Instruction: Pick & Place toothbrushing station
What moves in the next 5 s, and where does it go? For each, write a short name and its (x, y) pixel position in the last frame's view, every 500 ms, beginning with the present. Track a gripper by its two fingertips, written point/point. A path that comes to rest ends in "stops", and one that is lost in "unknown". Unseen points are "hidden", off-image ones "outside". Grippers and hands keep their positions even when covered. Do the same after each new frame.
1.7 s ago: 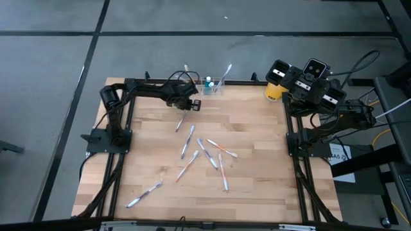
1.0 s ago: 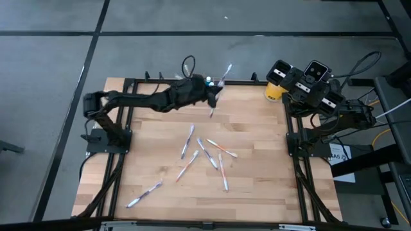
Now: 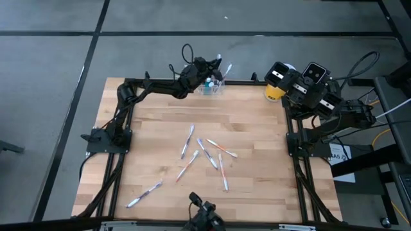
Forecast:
white and blue toothbrush: (187, 142) (187, 142) (187, 142) (187, 142) (187, 142) (187, 142) (187, 142) (200, 127) (219, 97) (220, 78) (219, 73)
robot's left gripper: (221, 59)/(221, 59) (219, 59)/(220, 59) (221, 63)/(225, 64) (206, 86)/(210, 89) (181, 129)/(186, 131) (186, 130)/(191, 131) (188, 133)/(192, 135) (199, 128)/(200, 128) (211, 66)/(211, 66) (223, 59)/(223, 60) (219, 66)/(220, 67)
robot's right gripper: (311, 84)/(297, 76) (311, 87)/(297, 79) (317, 100)/(303, 91) (314, 107)/(300, 97) (307, 99)/(294, 90) (308, 100)/(294, 90) (307, 99)/(294, 89) (308, 97)/(295, 88) (312, 95)/(299, 85) (314, 92)/(302, 82) (315, 92)/(303, 81)

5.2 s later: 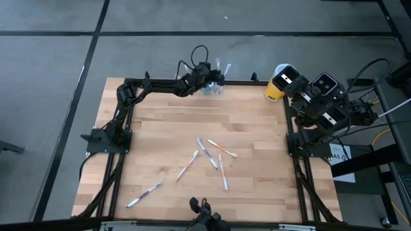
white and blue toothbrush: (207, 154) (207, 154) (207, 154) (207, 154) (207, 152) (207, 150) (208, 135) (211, 105) (217, 82) (223, 71) (222, 77)
robot's left gripper: (218, 70)/(221, 71) (212, 74)/(218, 76) (189, 123)/(195, 125) (192, 142)/(198, 142) (200, 150)/(204, 148) (201, 143)/(204, 141) (204, 134)/(204, 134) (212, 105)/(212, 105) (210, 68)/(210, 68) (222, 64)/(222, 64) (220, 75)/(220, 75)
robot's right gripper: (316, 95)/(304, 84) (317, 103)/(305, 92) (314, 102)/(301, 91) (310, 94)/(298, 84) (312, 94)/(300, 84) (312, 93)/(299, 83) (312, 94)/(300, 84) (313, 95)/(301, 84) (312, 94)/(301, 83) (313, 89)/(302, 78) (312, 90)/(302, 79)

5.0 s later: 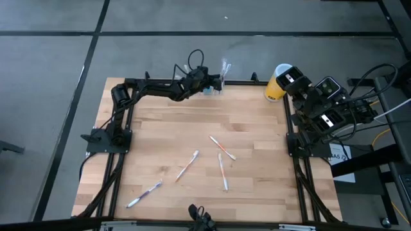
white and purple toothbrush: (144, 195) (144, 195) (144, 195) (144, 195) (144, 195) (144, 195) (144, 195) (151, 188) (187, 141) (207, 70) (210, 71)
robot's left gripper: (220, 75)/(220, 75) (217, 76)/(220, 76) (219, 105)/(220, 110) (177, 135)/(179, 140) (152, 163)/(154, 168) (151, 176)/(153, 183) (159, 178)/(161, 185) (161, 179)/(161, 179) (199, 120)/(199, 120) (208, 57)/(208, 57) (223, 61)/(223, 61)
robot's right gripper: (312, 90)/(302, 79) (313, 93)/(302, 81) (312, 94)/(302, 82) (309, 97)/(299, 85) (308, 93)/(297, 83) (309, 96)/(298, 85) (308, 93)/(297, 83) (314, 91)/(302, 81) (315, 90)/(303, 79) (316, 93)/(305, 82) (321, 91)/(310, 79)

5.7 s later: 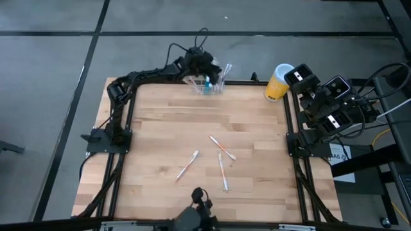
white and orange toothbrush: (222, 148) (222, 148) (222, 148) (222, 148) (222, 148) (223, 150) (232, 131) (243, 108) (243, 104) stops
robot's left gripper: (220, 68)/(222, 70) (221, 90)/(221, 96) (226, 139)/(223, 144) (227, 150)/(224, 155) (234, 154)/(231, 159) (230, 154)/(228, 159) (231, 143)/(231, 144) (238, 83)/(238, 83) (222, 94)/(222, 95) (192, 73)/(192, 73) (175, 65)/(178, 70)
robot's right gripper: (320, 92)/(310, 80) (319, 95)/(309, 82) (320, 100)/(310, 87) (321, 105)/(311, 92) (313, 102)/(304, 90) (315, 103)/(305, 91) (315, 104)/(305, 91) (317, 106)/(307, 93) (308, 107)/(299, 94) (241, 112)/(244, 107) (254, 126)/(259, 123)

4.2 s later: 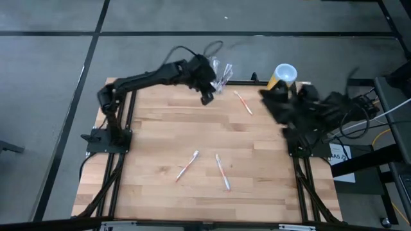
white and orange toothbrush: (243, 103) (243, 103) (243, 103) (243, 103) (243, 103) (243, 102) (244, 101) (239, 107) (225, 120) (218, 115) (212, 106)
robot's left gripper: (215, 90)/(215, 90) (183, 72)/(184, 72) (171, 63)/(175, 69) (171, 65)/(174, 72) (173, 67)/(176, 74) (172, 66)/(176, 73) (173, 67)/(177, 73) (175, 71)/(178, 78) (150, 73)/(155, 77) (154, 96)/(160, 100) (190, 94)/(192, 95)
robot's right gripper: (263, 101)/(261, 92) (257, 121)/(262, 117) (251, 127)/(256, 126) (251, 118)/(256, 115) (246, 115)/(251, 112) (243, 107)/(247, 104) (249, 104)/(253, 101) (246, 112)/(251, 109) (235, 128)/(235, 128) (216, 126)/(216, 126) (213, 114)/(213, 114)

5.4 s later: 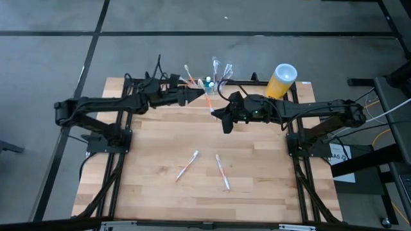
white and orange toothbrush: (207, 99) (206, 94) (198, 83) (193, 75) stops
white and orange toothbrush: (222, 172) (222, 172) (222, 172) (222, 172) (222, 172) (222, 172) (222, 172) (222, 172) (222, 172) (222, 172) (214, 165)
robot's left gripper: (205, 90)/(205, 92) (211, 87)/(211, 87) (193, 67)/(193, 67) (192, 61)/(192, 62) (195, 61)/(195, 61) (197, 70)/(200, 71) (188, 53)/(193, 56) (166, 81)/(170, 85) (159, 93)/(163, 98) (160, 95)/(164, 100) (154, 98)/(157, 102)
robot's right gripper: (212, 113)/(212, 113) (211, 111)/(211, 111) (208, 111)/(209, 107) (218, 98)/(219, 94) (231, 97)/(232, 94) (237, 100)/(239, 97) (237, 106)/(239, 103) (231, 142)/(234, 139) (219, 158)/(223, 156) (220, 166)/(223, 164) (216, 166)/(216, 166)

